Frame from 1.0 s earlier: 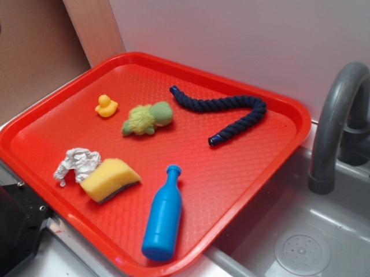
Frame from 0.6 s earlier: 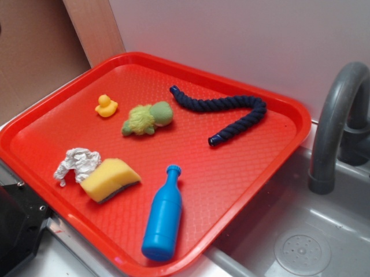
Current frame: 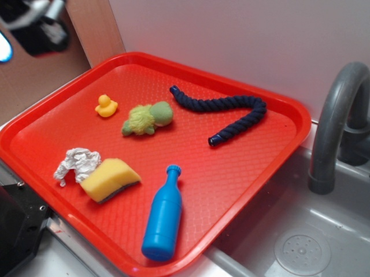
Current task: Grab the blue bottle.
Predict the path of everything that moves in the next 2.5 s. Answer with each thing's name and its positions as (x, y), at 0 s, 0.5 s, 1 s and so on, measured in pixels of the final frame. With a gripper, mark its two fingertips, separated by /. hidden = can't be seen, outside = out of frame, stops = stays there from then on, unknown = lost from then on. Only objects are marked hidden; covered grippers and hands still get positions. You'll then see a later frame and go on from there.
blue plastic bottle: (163, 218) (163, 218) (159, 218) (151, 216) (140, 170) (127, 61)
robot's right gripper: (14, 61)/(58, 51) (92, 138)/(145, 127) (129, 194)/(179, 190) (148, 226)/(195, 224) (137, 186)/(174, 192) (125, 67)/(160, 74)

